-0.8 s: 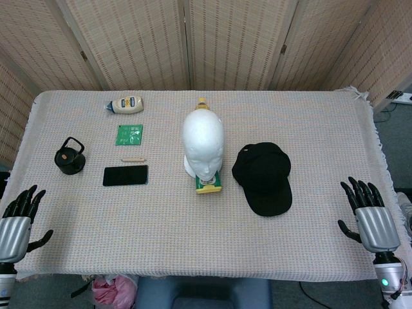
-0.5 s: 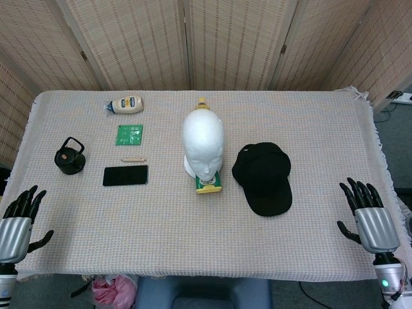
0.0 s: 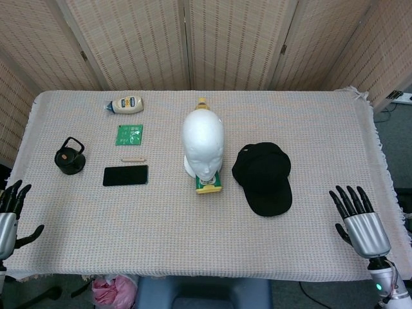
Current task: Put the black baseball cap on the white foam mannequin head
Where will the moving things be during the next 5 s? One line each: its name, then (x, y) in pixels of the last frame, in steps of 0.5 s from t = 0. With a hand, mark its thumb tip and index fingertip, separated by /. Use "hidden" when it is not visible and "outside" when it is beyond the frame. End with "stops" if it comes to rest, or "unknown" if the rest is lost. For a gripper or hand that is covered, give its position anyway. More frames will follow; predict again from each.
black baseball cap: (263, 178) (263, 178) (263, 178) (263, 178) (263, 178) (263, 176) (261, 170) (264, 156) (277, 131) (258, 106) (214, 109)
left robot hand: (43, 226)/(30, 185) (28, 222)/(10, 182) (16, 220)/(0, 182) (14, 221)/(0, 182) (7, 222)/(0, 184) (3, 223)/(0, 185) outside outside outside outside outside
right robot hand: (337, 225)/(330, 192) (312, 232)/(294, 207) (294, 225)/(279, 207) (283, 216)/(274, 202) (276, 212)/(266, 199) (271, 207)/(261, 197) (270, 199)/(262, 192) (278, 185)/(274, 177) (293, 163)/(291, 156) (279, 144)/(275, 136) (230, 152)/(226, 144)

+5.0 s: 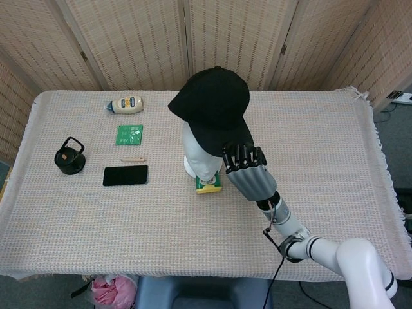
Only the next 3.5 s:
black baseball cap: (214, 109) (200, 125) (198, 138) (205, 145) (205, 148) stops
right robot hand: (230, 152)/(226, 144) (202, 166)/(197, 161) (196, 180)/(192, 174) (205, 183)/(202, 178) (214, 189)/(209, 175) (246, 199)/(238, 175) (306, 214)/(301, 179) (335, 220)/(341, 180)

